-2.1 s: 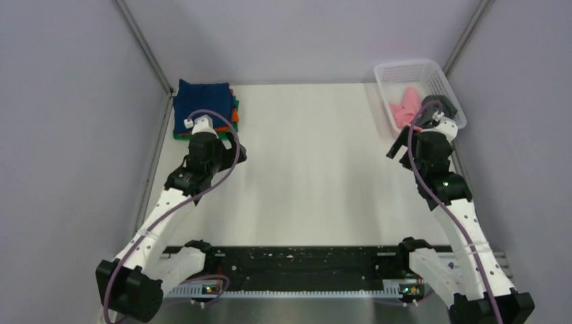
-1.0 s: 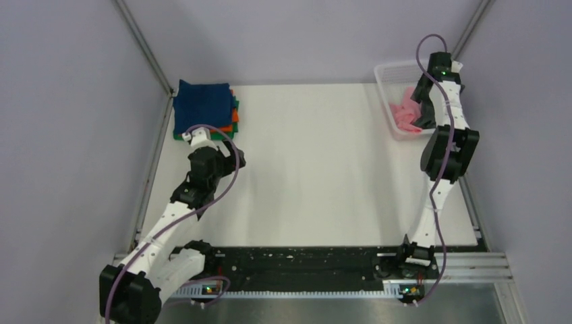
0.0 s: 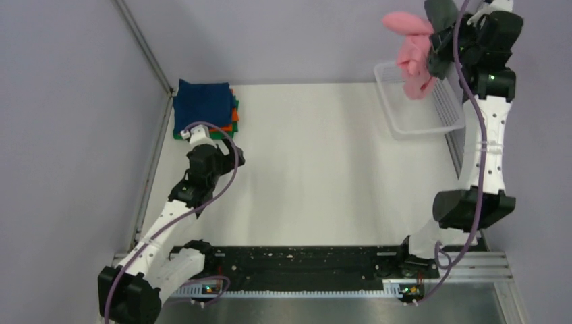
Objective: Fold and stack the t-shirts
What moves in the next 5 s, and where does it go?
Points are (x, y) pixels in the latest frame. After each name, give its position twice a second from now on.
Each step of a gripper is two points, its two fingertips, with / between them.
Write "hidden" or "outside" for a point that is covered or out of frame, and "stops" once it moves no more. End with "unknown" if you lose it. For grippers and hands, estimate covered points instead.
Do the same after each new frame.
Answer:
dark grey t-shirt: (442, 38) (419, 35) (399, 36) (421, 99) (415, 103) (415, 103) (415, 103) (398, 99) (338, 83) (308, 179) (308, 177)
pink t-shirt: (414, 54) (394, 65) (376, 77) (404, 107) (403, 109) (403, 109) (403, 109) (404, 109) (409, 108) stops
robot's left gripper: (218, 160)/(241, 151) (221, 160)/(243, 151) (217, 165)/(240, 155) (218, 168)/(241, 158) (218, 169)/(242, 160) (219, 170)/(242, 161) (216, 168)/(240, 159) (218, 169)/(241, 160) (219, 165)/(241, 156) (223, 177)/(245, 167) (248, 197)/(268, 189)
robot's right gripper: (431, 38)/(433, 38) (354, 38)/(355, 37) (401, 32)/(404, 32) (413, 87)/(419, 90) (412, 83)/(436, 91) (413, 90)/(425, 95) (411, 104)/(415, 106) (432, 76)/(432, 76) (361, 42)/(361, 41) (345, 152)/(368, 157) (329, 192)/(350, 192)

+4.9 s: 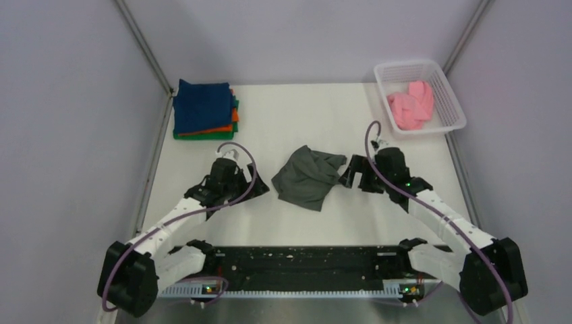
dark grey t-shirt: (308, 177) (308, 177) (315, 175) (323, 173) (331, 170) (334, 166) (337, 162) (340, 157) (340, 168) (337, 165) (329, 158)
robot's left gripper: (248, 196)/(268, 189) (246, 197)/(266, 188) (247, 195)/(267, 186) (276, 198)/(297, 197) (298, 193)/(321, 194) (315, 189)/(338, 189) (330, 179)/(332, 179) (283, 151)/(283, 151) (267, 162)/(267, 162) (262, 143)/(286, 141) (243, 172)/(267, 167)
robot's right gripper: (338, 180)/(360, 184) (308, 209)/(324, 205) (322, 191)/(322, 191) (332, 164)/(333, 164) (329, 148)/(329, 148) (331, 140)/(331, 141) (334, 137)/(334, 137) (364, 132)/(364, 132) (368, 142)/(369, 142) (356, 135)/(362, 135) (358, 145)/(385, 149)

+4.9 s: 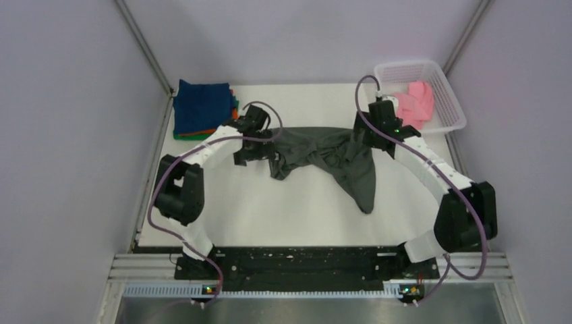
dark grey t-shirt: (329, 158) (329, 158) (329, 158) (318, 150) (299, 136) (291, 147) (301, 69) (305, 122) (306, 157) (307, 168) (307, 169)
robot's left gripper: (246, 164)/(270, 160) (260, 150)/(278, 142) (282, 140)/(282, 140) (279, 125)/(279, 125) (245, 91)/(245, 91) (224, 69)/(224, 69) (232, 25)/(232, 25) (244, 140)/(244, 140) (238, 189)/(240, 188) (219, 206)/(240, 192) (258, 190)/(280, 181)
robot's right gripper: (355, 137)/(381, 142) (351, 154)/(372, 159) (343, 151)/(356, 154) (354, 141)/(355, 141) (380, 101)/(380, 101) (378, 88)/(378, 88) (392, 44)/(392, 44) (379, 139)/(379, 139) (379, 191)/(381, 192) (375, 183)/(402, 191) (348, 194)/(372, 199)

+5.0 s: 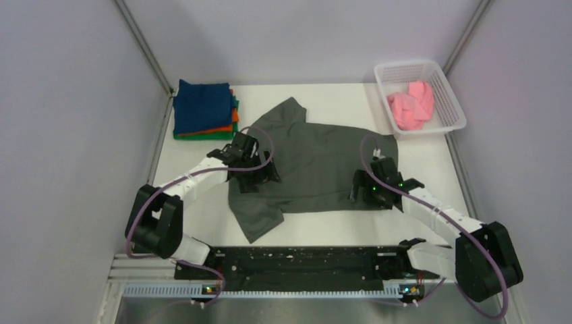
robot's left gripper: (259, 190)/(281, 181) (257, 192)/(278, 184) (255, 181)/(278, 173) (274, 136)/(295, 130) (251, 136)/(269, 124) (250, 135)/(268, 124) (252, 156)/(277, 149) (237, 242)/(260, 238) (250, 242)/(257, 241) (255, 240)/(255, 240) (255, 238)/(255, 238)
robot's right gripper: (349, 197)/(373, 202) (355, 210)/(378, 221) (354, 194)/(377, 203) (346, 155)/(369, 161) (341, 136)/(363, 139) (340, 130)/(362, 134) (368, 148)/(393, 156) (369, 175)/(392, 186) (369, 183)/(392, 195) (379, 195)/(399, 211) (378, 217)/(389, 228)

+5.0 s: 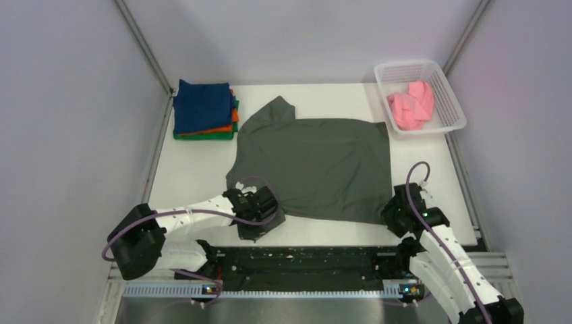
dark grey t-shirt: (306, 170) (306, 170) (305, 175) (306, 169) (308, 163) (309, 158) (309, 158) (309, 158) (310, 168) (311, 185) (303, 200)
robot's left gripper: (255, 238)/(255, 238) (253, 239)/(253, 239) (250, 244)/(250, 244) (274, 189)/(274, 189) (265, 162)/(265, 162) (260, 149)/(260, 149) (255, 141)/(276, 133) (250, 160)/(272, 151) (251, 178)/(271, 168) (255, 213)/(275, 201) (241, 231)/(264, 219)
robot's right gripper: (378, 216)/(389, 227) (383, 219)/(384, 219) (382, 222)/(382, 223) (372, 208)/(372, 208) (375, 183)/(375, 183) (383, 181)/(383, 181) (383, 168)/(398, 181) (361, 165)/(382, 178) (340, 181)/(363, 187) (347, 206)/(371, 214) (353, 214)/(378, 224)

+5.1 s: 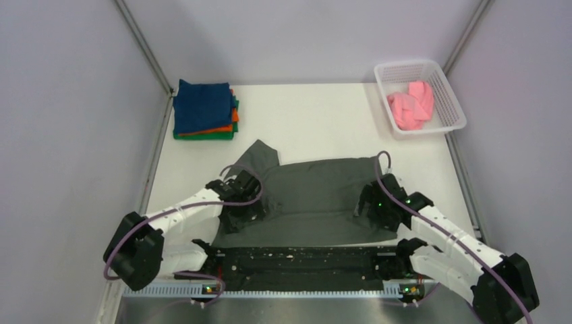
dark grey t-shirt: (302, 202) (302, 202) (302, 202) (302, 202) (302, 202) (302, 203) (302, 203) (302, 203) (302, 205) (303, 209) (304, 214)
robot's left gripper: (237, 231)/(261, 219) (240, 197)/(265, 188) (244, 151)/(266, 143) (247, 142)/(260, 140) (252, 144)/(261, 143) (258, 145)/(258, 145) (255, 151)/(255, 151) (255, 154)/(255, 154) (256, 156)/(256, 156) (254, 176)/(254, 176) (243, 190)/(243, 190)
robot's right gripper: (354, 214)/(379, 225) (358, 187)/(383, 197) (362, 173)/(388, 182) (361, 174)/(387, 182) (361, 175)/(388, 183) (365, 175)/(391, 184) (365, 149)/(383, 157) (369, 154)/(379, 158) (375, 158)/(375, 158) (378, 170)/(378, 170) (382, 178)/(382, 178)

